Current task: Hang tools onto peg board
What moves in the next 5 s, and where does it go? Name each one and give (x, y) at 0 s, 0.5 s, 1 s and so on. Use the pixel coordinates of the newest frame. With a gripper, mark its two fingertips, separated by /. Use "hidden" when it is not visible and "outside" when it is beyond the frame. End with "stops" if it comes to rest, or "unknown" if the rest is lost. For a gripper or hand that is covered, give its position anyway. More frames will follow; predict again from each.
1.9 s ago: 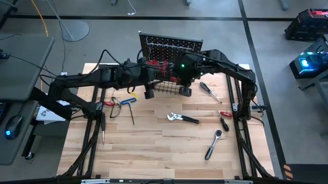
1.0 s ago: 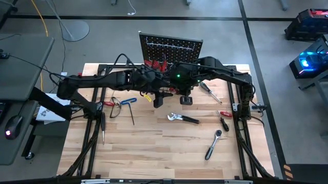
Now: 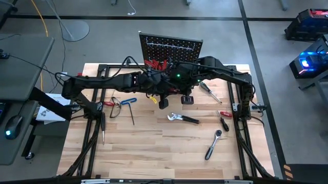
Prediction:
red T-handle hex key: (174, 90) (173, 90) (176, 98) (172, 103) (172, 103) hidden hidden hidden hidden hidden (157, 96)
robot's left gripper: (176, 91)/(176, 91) (176, 90)/(176, 90) (173, 88)/(173, 88) (171, 97)/(171, 97) (168, 108)/(168, 108) (177, 104)/(175, 108) (175, 105)/(174, 107) (175, 108)/(173, 111) (173, 109)/(172, 111) (172, 109)/(172, 109) (164, 97)/(164, 97)
robot's right gripper: (177, 93)/(177, 92) (175, 95)/(175, 89) (179, 89)/(179, 83) (184, 87)/(184, 81) (187, 99)/(188, 93) (198, 96)/(200, 91) (199, 96)/(202, 91) (200, 96)/(202, 90) (200, 96)/(202, 90) (200, 95)/(202, 89) (190, 94)/(190, 87)

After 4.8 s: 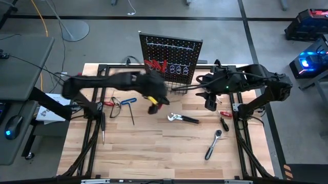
red T-handle hex key: (158, 103) (155, 85) (151, 67) (148, 65) (149, 67) (161, 61) (173, 55) (187, 56) (205, 82) hidden hidden
robot's left gripper: (168, 103)/(168, 103) (159, 81)/(159, 81) (152, 63)/(152, 63) (145, 60)/(145, 60) (149, 63)/(149, 63) (152, 61)/(152, 61) (159, 56)/(158, 58) (172, 74)/(172, 79) (167, 86)/(167, 92) (171, 94)/(171, 100) (175, 99)/(174, 103)
robot's right gripper: (196, 95)/(197, 88) (176, 89)/(175, 81) (165, 75)/(161, 69) (163, 65)/(160, 61) (158, 66)/(155, 62) (158, 68)/(155, 65) (165, 63)/(164, 62) (193, 58)/(193, 57) (199, 89)/(200, 88) (183, 100)/(183, 98) (180, 100)/(180, 99)

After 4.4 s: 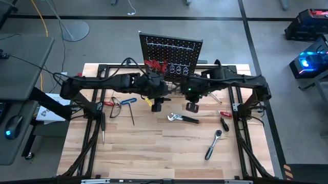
red T-handle hex key: hidden hidden (178, 97) (159, 101) (141, 105) (132, 104) (131, 104) (136, 105) (140, 106) (142, 94) (143, 63)
robot's left gripper: (171, 93)/(170, 99) (174, 98)/(173, 103) (176, 101)/(176, 102) (170, 102)/(170, 102) (165, 103)/(165, 103) (144, 105)/(144, 105) (135, 98)/(136, 103) (133, 104)/(136, 109) (140, 106)/(141, 108) (147, 107)/(146, 109) (145, 58)/(144, 59)
robot's right gripper: (186, 98)/(186, 97) (180, 100)/(180, 99) (180, 100)/(180, 99) (179, 99)/(180, 91) (184, 98)/(187, 89) (185, 97)/(188, 88) (184, 96)/(187, 87) (182, 95)/(185, 86) (184, 95)/(187, 86) (175, 98)/(177, 88) (156, 85)/(161, 75)

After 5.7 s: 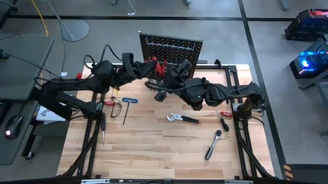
red T-handle hex key: (156, 66) (159, 65) (170, 58) (168, 61) (168, 60) (171, 56) (170, 56) (170, 61) (171, 66) stops
robot's left gripper: (158, 62)/(157, 61) (160, 63)/(159, 62) (159, 56)/(157, 56) (153, 71)/(155, 77) (147, 81)/(147, 85) (145, 77)/(146, 81) (144, 75)/(145, 79) (144, 75)/(146, 79) (143, 78)/(146, 83) (137, 100)/(140, 104) (147, 106)/(148, 112)
robot's right gripper: (154, 73)/(162, 63) (157, 63)/(160, 59) (169, 57)/(171, 56) (170, 72)/(171, 71) (170, 59)/(171, 58) (171, 54)/(172, 54) (170, 54)/(172, 54) (169, 59)/(173, 57) (167, 62)/(174, 58) (176, 66)/(183, 61) (193, 103)/(198, 98)

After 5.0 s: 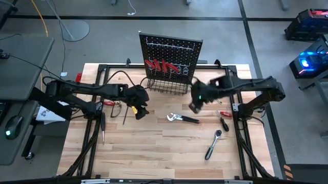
blue T-handle hex key: (128, 107) (128, 107) (128, 107) (128, 107) (128, 106) (134, 112) (142, 117) (141, 121) (135, 130) (149, 126) (156, 124)
robot's left gripper: (147, 106)/(148, 112) (145, 106)/(147, 112) (129, 104)/(133, 110) (124, 103)/(130, 104) (127, 102)/(129, 103) (134, 108)/(134, 108) (142, 112)/(142, 112) (140, 109)/(140, 109) (132, 125)/(133, 125) (146, 118)/(146, 118) (157, 113)/(157, 113)
robot's right gripper: (193, 103)/(198, 98) (215, 123)/(221, 120) (187, 117)/(192, 115) (187, 114)/(192, 112) (187, 114)/(192, 112) (188, 116)/(193, 114) (187, 116)/(192, 114) (183, 114)/(188, 112) (181, 116)/(186, 114) (169, 121)/(171, 118) (167, 129)/(167, 129)

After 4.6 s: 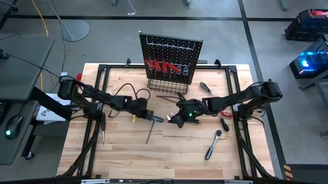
blue T-handle hex key: (153, 125) (156, 124) (156, 124) (156, 124) (157, 122) (158, 118) (158, 122) (158, 126) (158, 130) (157, 131) (156, 139)
robot's left gripper: (150, 117)/(150, 117) (157, 112)/(157, 112) (141, 127)/(141, 127) (148, 136)/(148, 136) (153, 134)/(153, 134) (160, 139)/(160, 139) (151, 106)/(151, 106) (155, 113)/(155, 113) (151, 127)/(151, 127) (152, 127)/(152, 127) (152, 138)/(152, 138)
robot's right gripper: (169, 121)/(171, 119) (166, 131)/(166, 131) (163, 123)/(163, 123) (163, 125)/(163, 125) (163, 116)/(163, 116) (162, 117)/(162, 117) (167, 131)/(167, 131) (165, 133)/(165, 133) (162, 137)/(162, 137) (163, 142)/(163, 142) (169, 141)/(169, 141)

